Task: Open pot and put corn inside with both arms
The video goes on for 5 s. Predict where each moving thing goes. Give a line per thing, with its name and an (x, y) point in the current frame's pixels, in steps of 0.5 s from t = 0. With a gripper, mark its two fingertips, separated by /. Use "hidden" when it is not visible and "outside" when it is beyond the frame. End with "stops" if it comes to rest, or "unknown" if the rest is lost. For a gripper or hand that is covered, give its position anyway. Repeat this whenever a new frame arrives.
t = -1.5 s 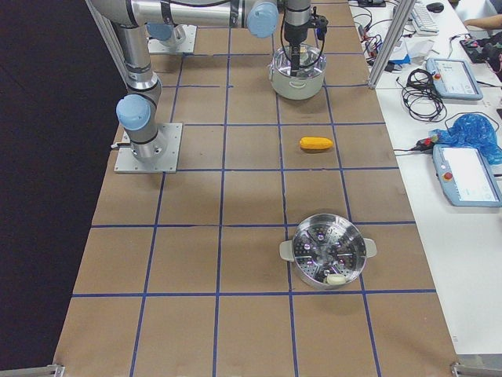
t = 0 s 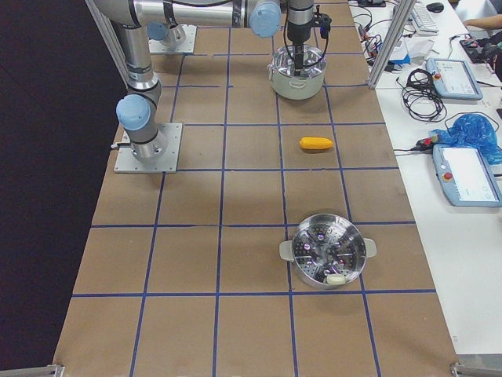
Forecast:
yellow corn cob: (316, 143) (316, 143) (316, 143) (316, 142) (315, 141) (316, 122) (313, 95) (306, 70) (303, 70) stops
left gripper: outside outside (307, 42)/(306, 38) (305, 49)/(304, 45) (303, 55)/(303, 52) (302, 48)/(302, 45) (298, 39)/(298, 36) (293, 33)/(293, 30) outside outside outside
right gripper: (298, 75)/(298, 70) (314, 102)/(314, 96) (330, 128)/(330, 122) (327, 137)/(327, 131) (323, 144)/(323, 138) (324, 126)/(324, 120) (321, 98)/(321, 92) (315, 73)/(315, 68) (311, 73)/(310, 68) (307, 73)/(306, 68) (295, 69)/(295, 64)

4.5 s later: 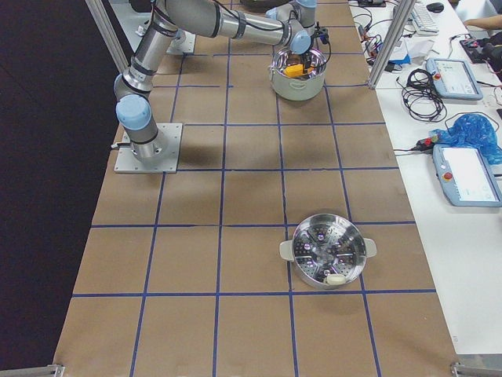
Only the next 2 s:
right gripper: (307, 73)/(306, 68) (295, 69)/(294, 64) (283, 65)/(283, 59) (277, 62)/(277, 56) (274, 60)/(274, 54)

